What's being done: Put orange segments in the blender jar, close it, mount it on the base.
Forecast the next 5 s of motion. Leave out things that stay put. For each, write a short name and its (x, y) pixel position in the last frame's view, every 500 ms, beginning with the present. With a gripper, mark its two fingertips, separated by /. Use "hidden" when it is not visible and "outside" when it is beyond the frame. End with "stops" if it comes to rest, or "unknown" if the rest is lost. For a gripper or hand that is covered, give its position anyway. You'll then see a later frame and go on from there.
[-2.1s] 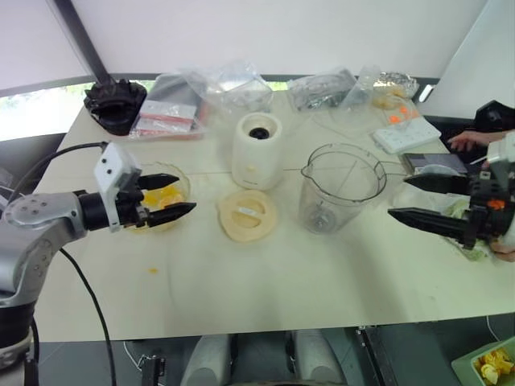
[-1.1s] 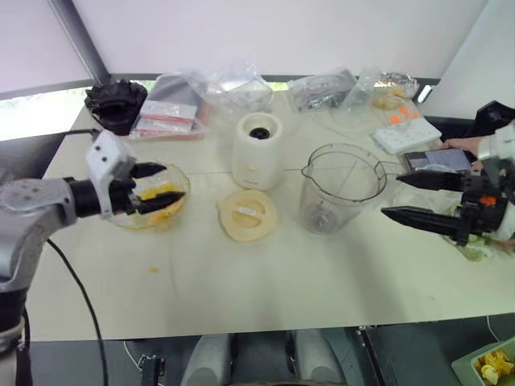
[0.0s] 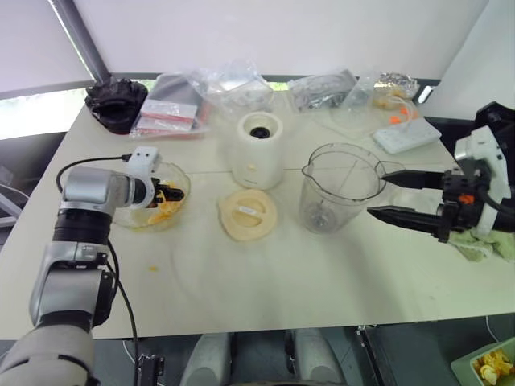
peeled orange piece: (171, 202) (171, 202) (171, 202) (171, 202) (171, 202) (198, 183) (265, 138) (333, 93) (356, 132) (322, 200) (315, 214)
left gripper: (184, 195)/(170, 187) (184, 195)/(171, 187) (185, 200)/(174, 193) (187, 197)/(176, 191) (185, 199)/(175, 193) (212, 182)/(205, 177) (283, 135)/(277, 130) (355, 88)/(349, 83) (387, 116)/(379, 106) (378, 151)/(362, 131) (352, 163)/(332, 140)
right gripper: (367, 210)/(381, 178) (367, 210)/(381, 179) (365, 206)/(381, 175) (362, 205)/(379, 174) (360, 204)/(377, 172) (364, 205)/(383, 173) (376, 210)/(399, 180) (387, 216)/(415, 187) (405, 230)/(441, 204) (410, 245)/(449, 220) (423, 245)/(462, 226)

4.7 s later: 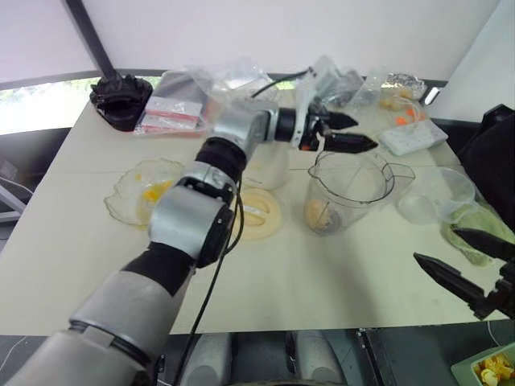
translucent measuring cup: (432, 195) (432, 195) (432, 195) (432, 195) (432, 195) (432, 195) (432, 195) (433, 197) (430, 197) (429, 187) (442, 153)
left gripper: (378, 145)/(359, 123) (335, 175)/(314, 152) (291, 205)/(270, 181) (264, 228)/(243, 202) stops
right gripper: (414, 254)/(453, 230) (429, 239)/(468, 224) (444, 223)/(482, 218) (457, 214)/(490, 212) (460, 212)/(488, 206) (456, 207)/(484, 202) (452, 202)/(479, 197) (454, 204)/(473, 193) (454, 202)/(470, 195) (456, 188)/(467, 183) (474, 153)/(483, 147)

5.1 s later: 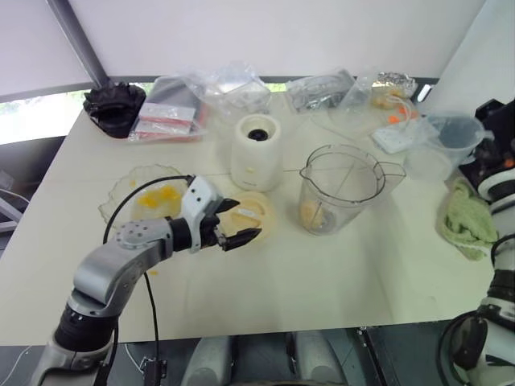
translucent measuring cup: (445, 146) (444, 115) (425, 111) (414, 123) (417, 137) (429, 148) (441, 159) (442, 171) (440, 186) (439, 189) (441, 190)
left gripper: (262, 229)/(241, 203) (264, 227)/(243, 199) (263, 221)/(243, 194) (264, 222)/(245, 194) (265, 223)/(245, 196) (265, 224)/(245, 196) (265, 224)/(245, 196) (263, 227)/(244, 199) (263, 226)/(243, 199) (264, 226)/(243, 199) (248, 238)/(233, 208)
right gripper: (478, 145)/(487, 138) (481, 123)/(492, 98) (460, 125)/(472, 79) (444, 144)/(449, 84) (445, 155)/(447, 105) (456, 159)/(462, 130) (466, 163)/(476, 154) (466, 176)/(479, 171) (461, 192)/(478, 187) (458, 204)/(483, 199) (460, 223)/(491, 228)

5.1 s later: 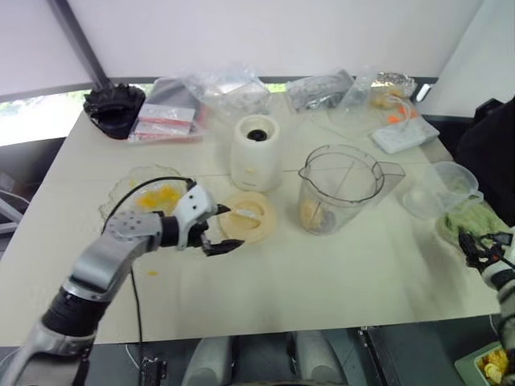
peeled orange piece: (315, 214) (315, 214) (315, 214) (315, 214) (315, 214) (315, 214) (315, 214) (315, 214) (313, 214) (293, 222) (271, 232)
clear blender jar: (341, 189) (341, 189) (341, 189) (341, 189) (341, 189) (341, 189) (341, 189) (341, 189) (341, 187) (315, 193) (288, 202)
cream blender lid: (248, 216) (248, 216) (254, 215) (257, 214) (252, 213) (248, 211) (248, 195) (245, 187) (235, 172) (236, 158) (247, 177)
left gripper: (245, 241)/(231, 210) (230, 221)/(228, 201) (242, 222)/(242, 203) (249, 222)/(252, 204) (253, 217)/(254, 203) (257, 212)/(256, 202) (257, 194)/(252, 183) (253, 186)/(247, 175) (243, 172)/(236, 160) (246, 157)/(239, 143) (257, 177)/(253, 163)
right gripper: (460, 228)/(492, 235) (442, 260)/(468, 244) (416, 264)/(443, 245) (404, 265)/(434, 247) (408, 248)/(442, 233) (412, 230)/(450, 220) (396, 211)/(429, 207) (371, 191)/(402, 186) (375, 185)/(390, 180) (351, 189)/(363, 183) (324, 193)/(335, 186)

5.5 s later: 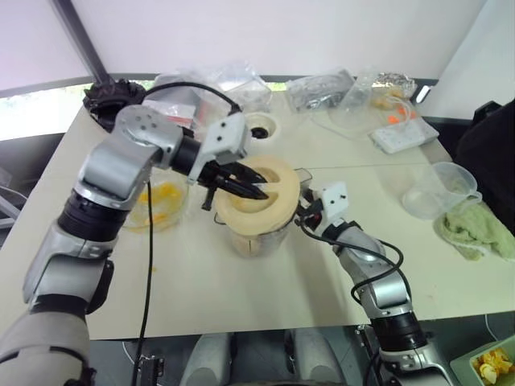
peeled orange piece: (249, 242) (252, 240) (257, 231) (262, 223) (266, 219) (278, 211) (289, 198) (307, 145) (259, 114) (245, 114) (245, 120)
clear blender jar: (261, 211) (264, 209) (266, 203) (269, 196) (273, 191) (289, 185) (311, 170) (339, 108) (281, 78) (261, 76) (259, 81)
cream blender lid: (257, 195) (263, 194) (262, 193) (265, 184) (268, 177) (282, 168) (309, 147) (340, 70) (280, 30) (260, 32) (258, 41)
left gripper: (269, 197)/(267, 182) (274, 195)/(273, 181) (273, 193)/(270, 179) (277, 184)/(270, 169) (280, 177)/(269, 161) (288, 154)/(268, 139) (244, 115)/(222, 110) (217, 184)/(194, 175) (220, 197)/(196, 188) (226, 204)/(201, 195) (229, 206)/(204, 196)
right gripper: (296, 198)/(307, 190) (299, 199)/(310, 191) (300, 190)/(315, 182) (304, 181)/(321, 176) (307, 175)/(325, 172) (323, 171)/(339, 169) (345, 164)/(356, 159) (378, 107)/(390, 100) (321, 70)/(332, 64) (299, 66)/(309, 60) (294, 79)/(313, 73)

